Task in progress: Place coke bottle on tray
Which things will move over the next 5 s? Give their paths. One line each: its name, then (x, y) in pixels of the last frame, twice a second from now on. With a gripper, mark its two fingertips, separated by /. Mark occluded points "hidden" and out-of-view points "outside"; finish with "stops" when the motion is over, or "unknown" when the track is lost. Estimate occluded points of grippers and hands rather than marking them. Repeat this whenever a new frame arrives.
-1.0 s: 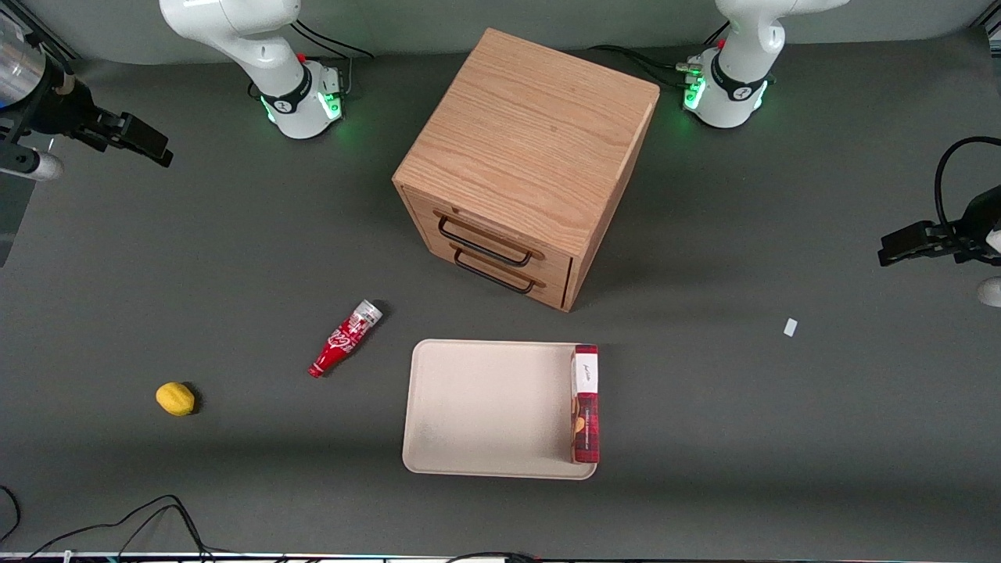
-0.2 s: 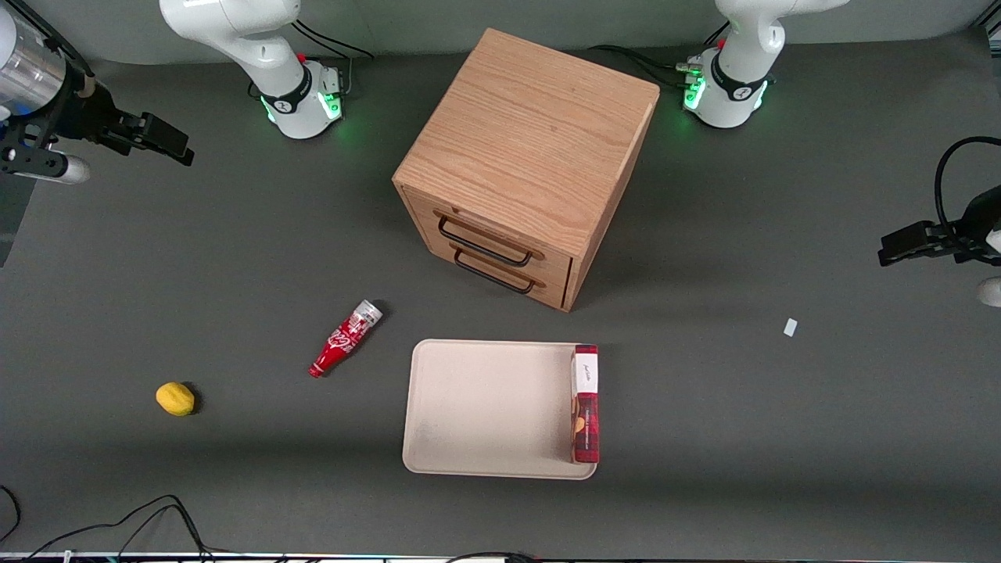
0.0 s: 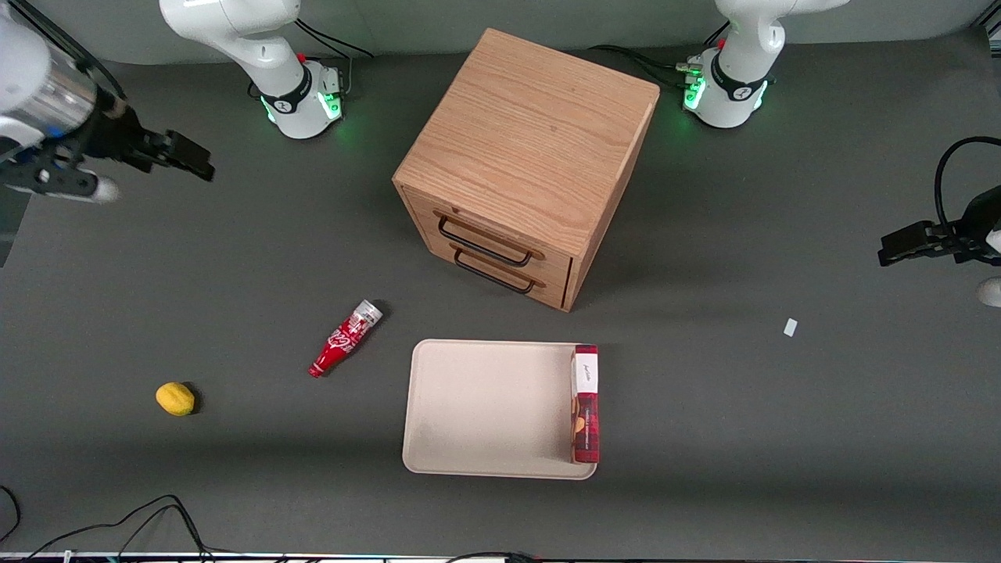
red coke bottle: (346, 336) (346, 336) (346, 336) (346, 336) (347, 338) (322, 336) (261, 297) (266, 289) (380, 344) (417, 383) (425, 392)
gripper: (153, 167)/(209, 174) (286, 265)/(327, 289) (324, 309)/(355, 336) (337, 319)/(366, 345) (344, 327)/(363, 343) (318, 326)/(338, 339) (217, 283)/(246, 292) (261, 268)/(293, 271) (384, 342)/(410, 343) (413, 377)/(436, 379) (420, 384)/(442, 386)

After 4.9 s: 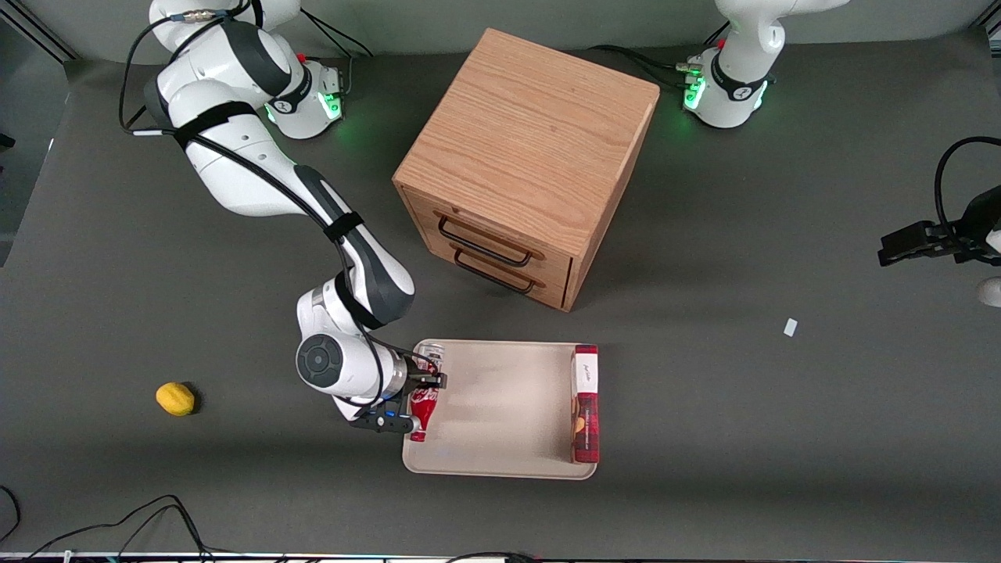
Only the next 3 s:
gripper: (419, 381)/(442, 383) (418, 387)/(442, 390) (411, 386)/(450, 389) (407, 395)/(448, 398) (306, 330)/(362, 331) (157, 206)/(219, 219) (137, 167)/(193, 184)

